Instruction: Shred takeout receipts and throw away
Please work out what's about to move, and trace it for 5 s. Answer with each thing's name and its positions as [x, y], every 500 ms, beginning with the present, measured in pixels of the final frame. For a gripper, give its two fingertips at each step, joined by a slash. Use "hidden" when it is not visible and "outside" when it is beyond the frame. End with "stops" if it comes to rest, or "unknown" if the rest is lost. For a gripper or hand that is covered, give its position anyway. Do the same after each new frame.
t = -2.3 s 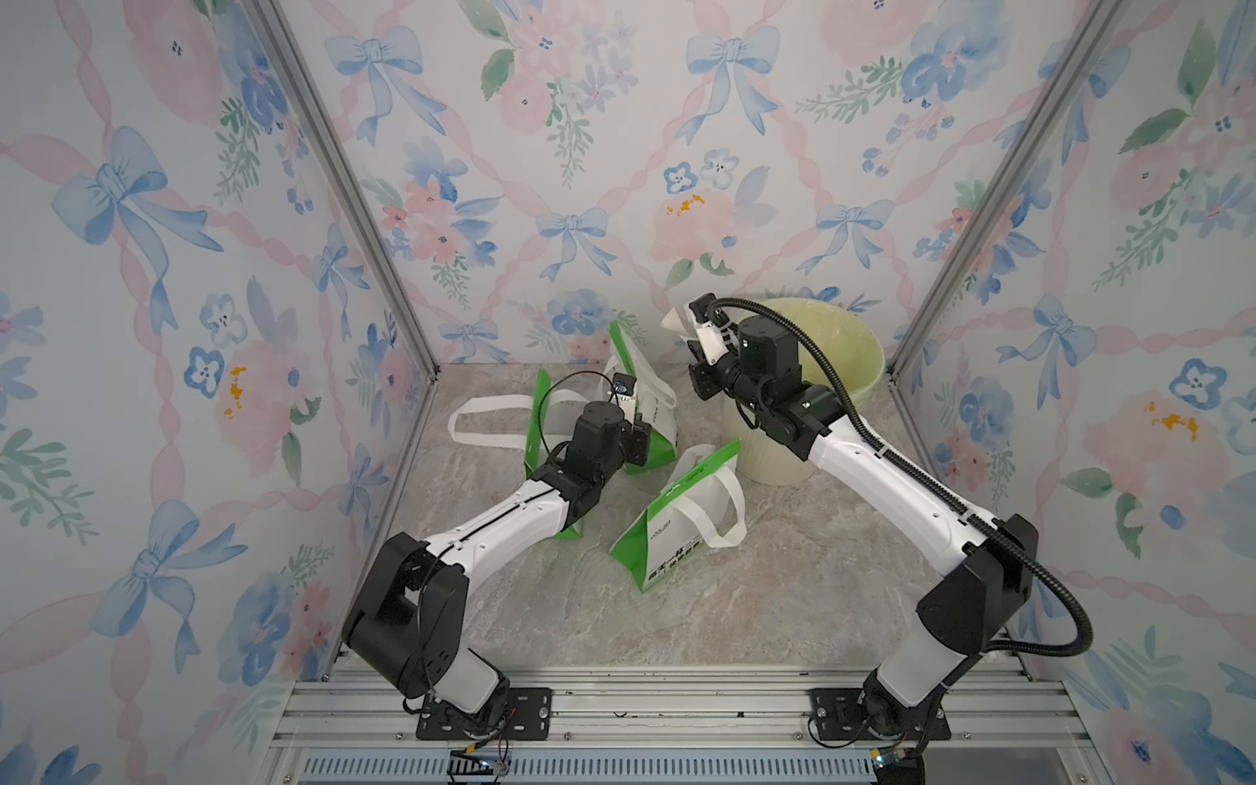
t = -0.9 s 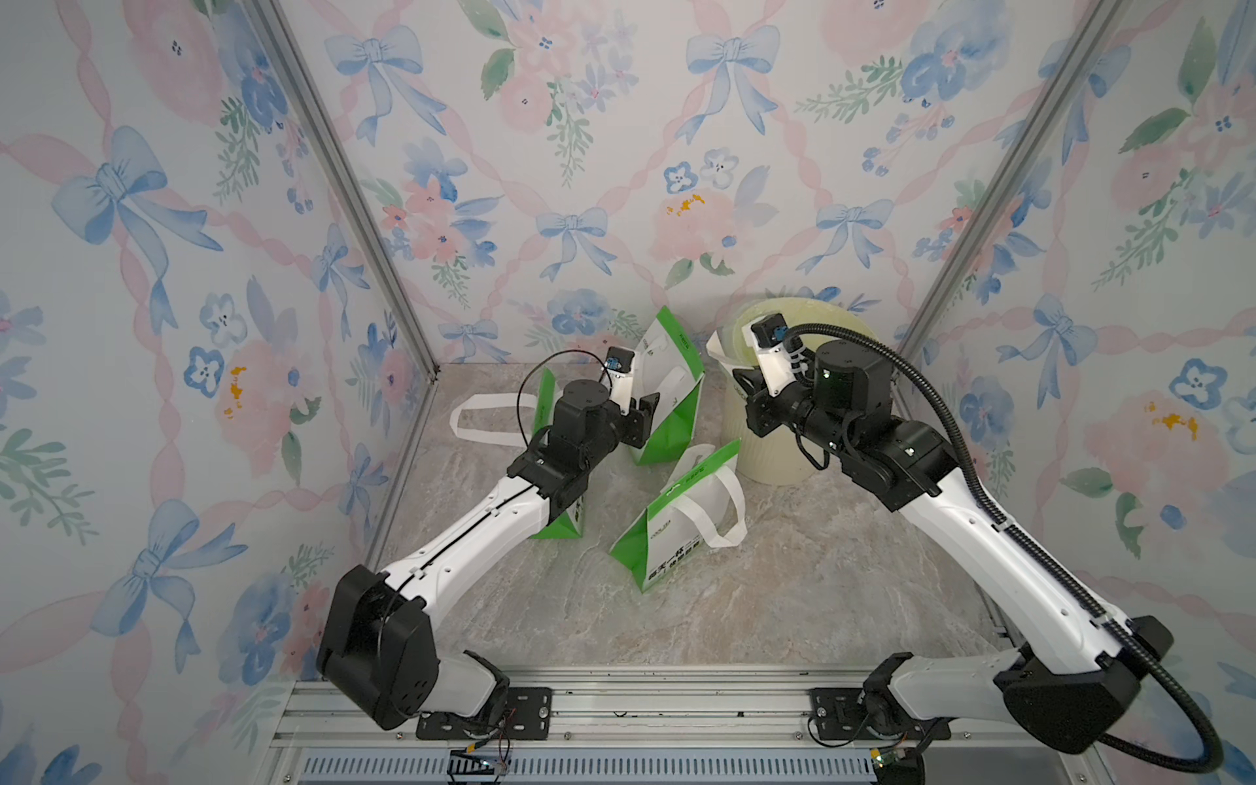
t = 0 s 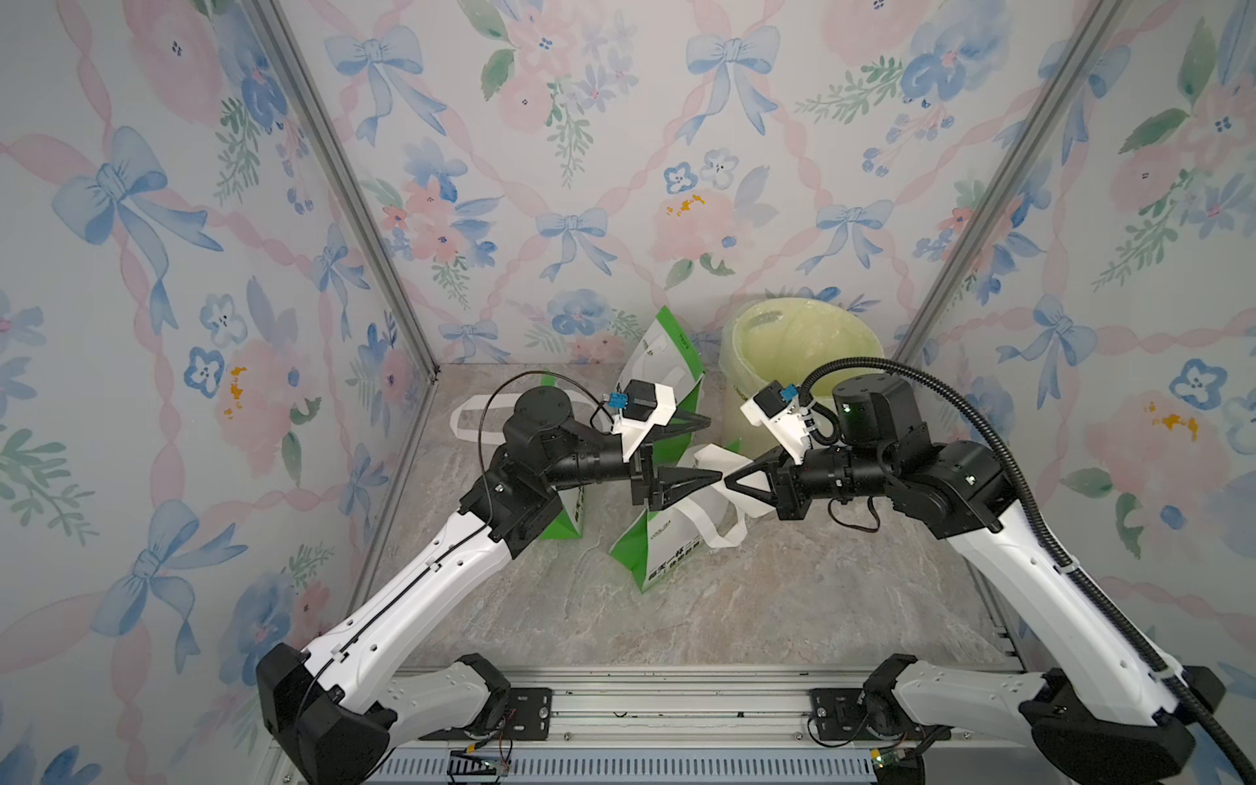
robot's left gripper: [709, 424]/[719, 475] [722, 453]/[722, 454] [720, 447]/[720, 447] [715, 446]/[715, 447] [714, 439]/[719, 452] [719, 434]/[719, 435] [717, 426]/[717, 426] stops
robot's right gripper: [724, 480]/[724, 480] [713, 475]/[713, 475] [727, 480]/[741, 459] [722, 457]/[725, 454] [721, 454]/[721, 454] [721, 448]/[721, 448] [718, 438]/[718, 438] [717, 437]/[717, 437] [721, 435]/[724, 431] [718, 435]/[727, 422] [715, 423]/[715, 423]

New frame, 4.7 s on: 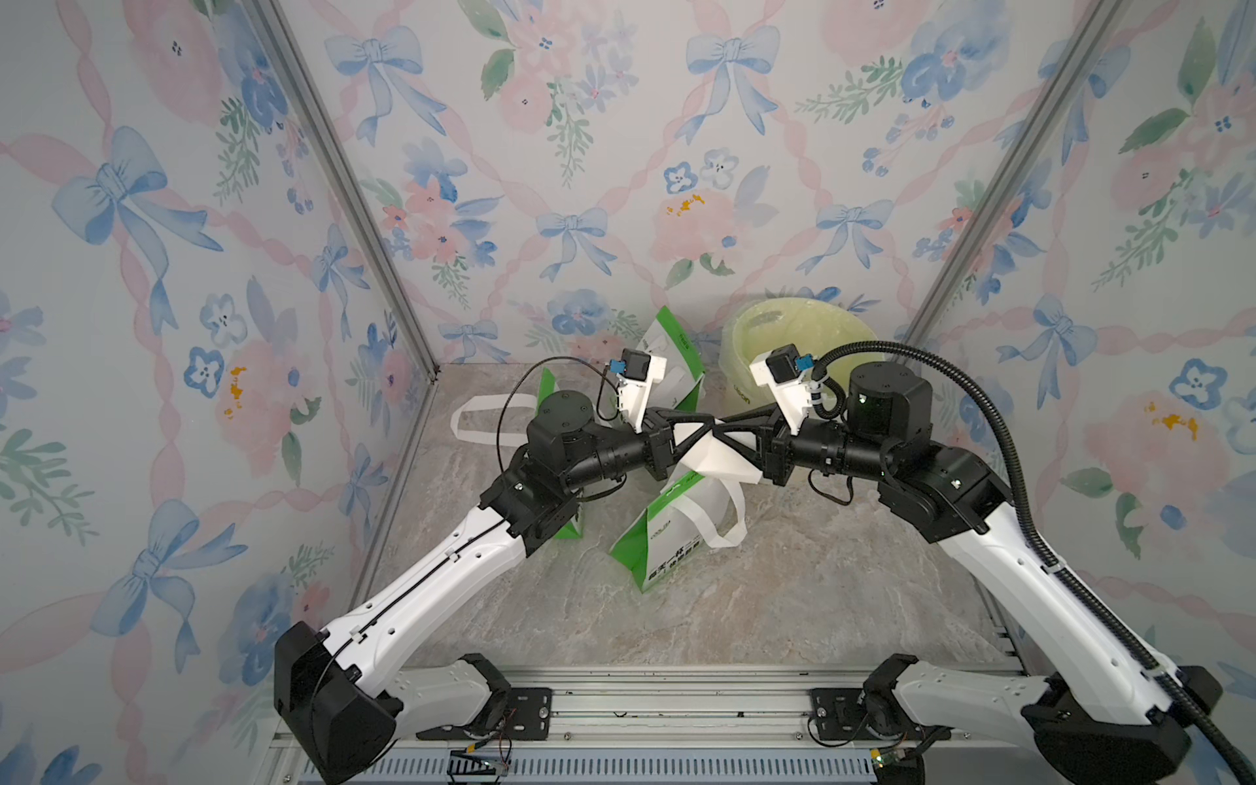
white paper receipt: [720, 453] [720, 451] [722, 455] [706, 457] [801, 394] [832, 410] [839, 418] [815, 428] [784, 438] [758, 445] [753, 444]
robot's left gripper: [712, 421]/[712, 421] [709, 418]/[710, 418] [715, 419]/[716, 419] [706, 418]/[706, 418] [730, 351]/[730, 351] [789, 341]/[789, 341] [781, 339]/[803, 349] [750, 310]/[775, 327] [724, 384]/[747, 413] [732, 408]/[740, 422] [733, 416]/[734, 416]
robot's right gripper: [714, 427]/[718, 422] [713, 424]/[713, 424] [717, 426]/[718, 426] [715, 439]/[715, 439] [811, 371]/[811, 371] [847, 384]/[847, 384] [854, 392]/[854, 392] [836, 406]/[836, 406] [777, 410]/[777, 410] [760, 405]/[760, 405] [757, 405]/[757, 405]

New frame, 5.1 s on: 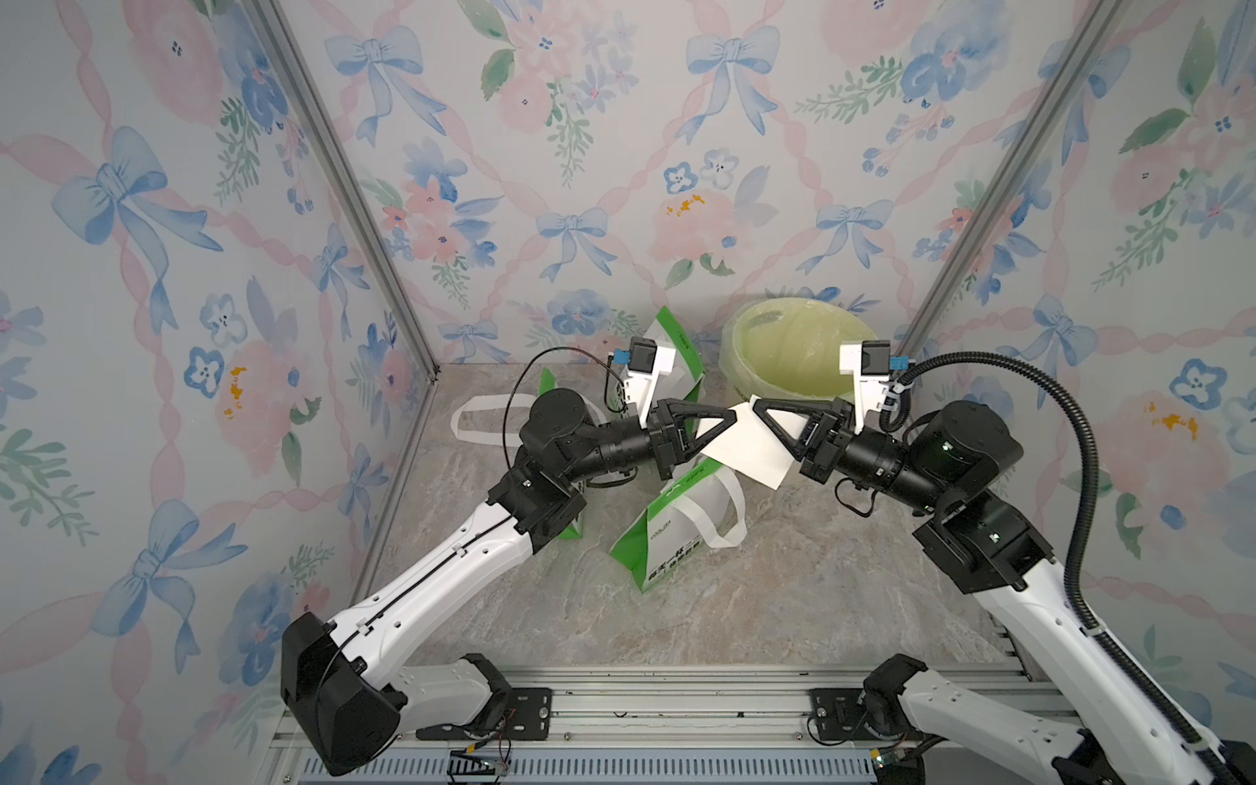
white paper receipt: [752, 444] [732, 444] [737, 461] [743, 470] [742, 488] [745, 476] [724, 434] [715, 414] [712, 404] [728, 414] [734, 424]
robot's left gripper: [733, 415]/[733, 416] [717, 428]/[717, 429] [725, 447]/[726, 447] [725, 446]/[726, 447] [726, 459]/[726, 460] [732, 481]/[732, 482] [697, 424]/[698, 425] [690, 400]/[691, 400] [684, 387]/[685, 387] [700, 396]/[701, 396] [709, 403]/[709, 404]
robot's right gripper: [755, 406]/[755, 406] [755, 432]/[779, 406] [736, 452]/[748, 436] [735, 445]/[735, 445] [734, 452]/[734, 452] [756, 447]/[756, 447] [791, 410]/[791, 410] [798, 340]/[802, 341] [791, 334]/[818, 337] [759, 382]/[778, 372] [723, 412]/[730, 410]

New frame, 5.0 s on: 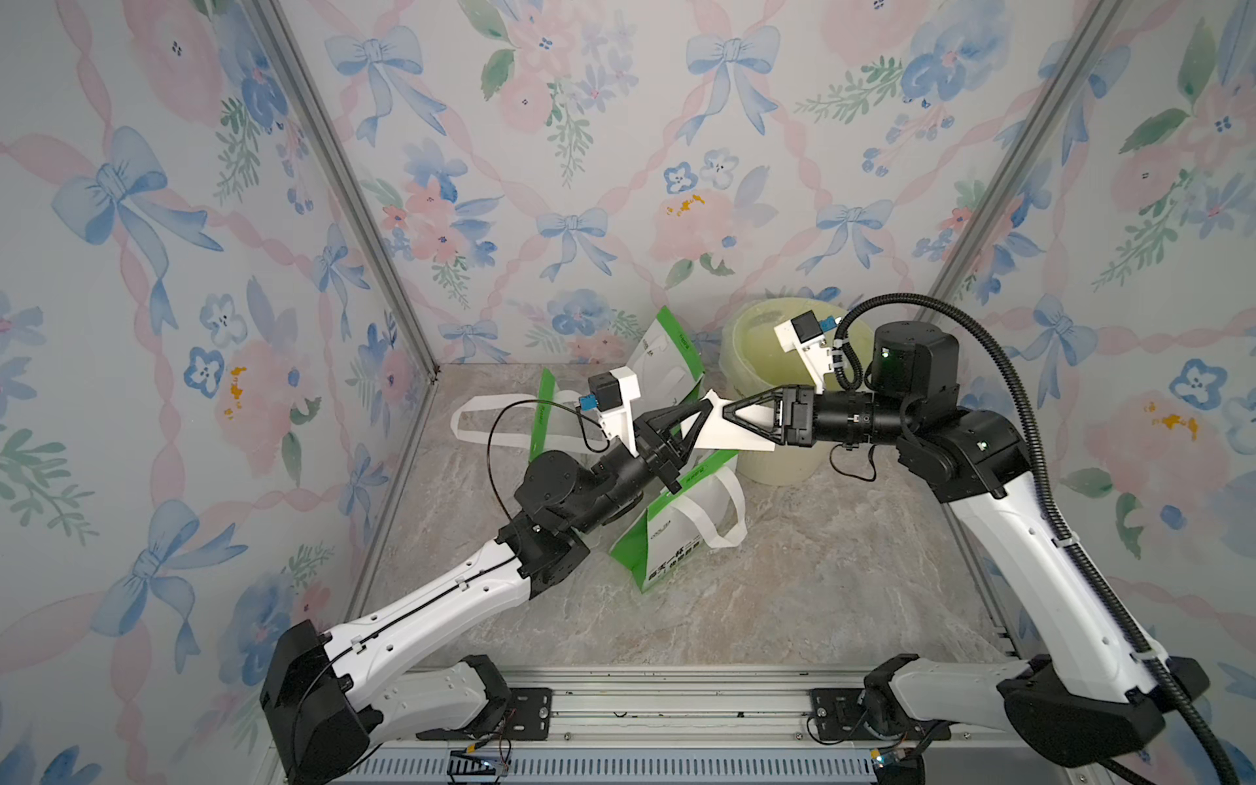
white paper receipt: [734, 424] [732, 424] [730, 430] [726, 430] [718, 422] [728, 406] [800, 351] hidden hidden hidden hidden
robot's left gripper: [709, 403]/[709, 404] [708, 403]/[708, 403] [699, 400]/[713, 410] [711, 403]/[711, 403] [712, 391]/[713, 391] [704, 395]/[704, 395] [704, 387]/[704, 387] [713, 378]/[713, 378] [786, 344]/[787, 344] [787, 340]/[804, 350] [777, 329]/[803, 343]
robot's right gripper: [723, 412]/[730, 410] [722, 408]/[725, 408] [720, 415]/[720, 415] [715, 416]/[715, 416] [716, 408]/[716, 408] [741, 397]/[741, 397] [810, 333]/[810, 333] [797, 344]/[827, 344] [861, 368]/[898, 368] [875, 406]/[914, 406] [876, 415]/[915, 415]

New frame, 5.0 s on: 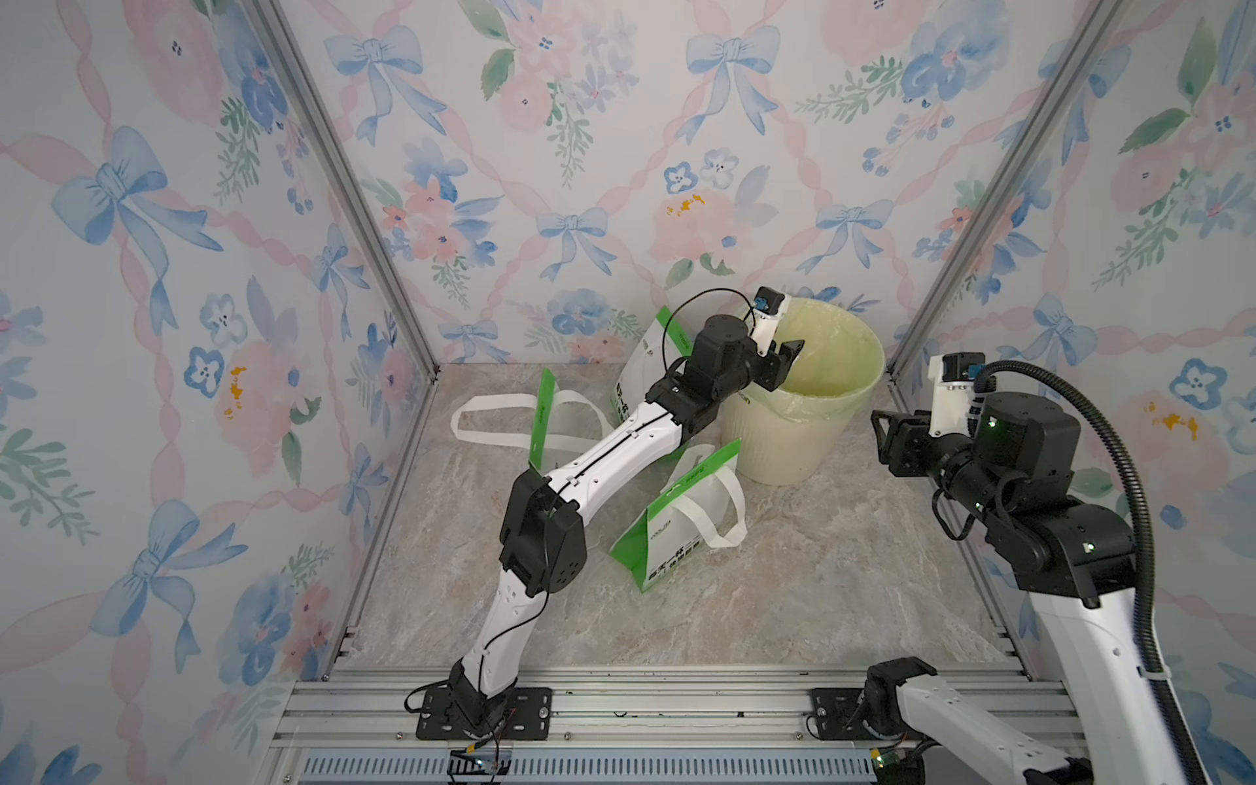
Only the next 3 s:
robot's left gripper: [777, 329]/[803, 343] [773, 337]/[793, 348] [688, 274]/[716, 282] [459, 356]/[491, 350] [423, 504]/[452, 486] [465, 502]/[500, 492] [485, 480]/[520, 476]
robot's right gripper: [876, 415]/[915, 415] [873, 422]/[911, 422] [878, 441]/[918, 443] [874, 473]/[913, 478] [867, 495]/[903, 502] [844, 499]/[881, 504] [813, 479]/[847, 479]

